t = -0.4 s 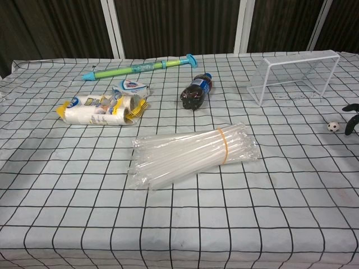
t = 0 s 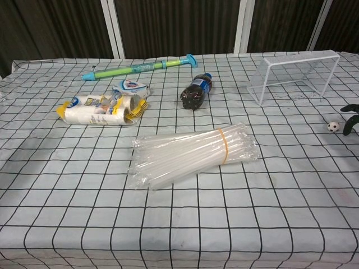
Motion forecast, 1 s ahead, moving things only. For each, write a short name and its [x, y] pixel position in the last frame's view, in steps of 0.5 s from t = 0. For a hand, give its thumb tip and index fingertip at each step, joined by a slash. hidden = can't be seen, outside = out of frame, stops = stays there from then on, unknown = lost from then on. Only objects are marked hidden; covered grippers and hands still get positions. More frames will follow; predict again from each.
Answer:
small soccer ball: [333, 127] [298, 102] [275, 86]
black robot hand: [346, 133]/[342, 110] [357, 123]/[334, 91] [358, 106]/[352, 77]

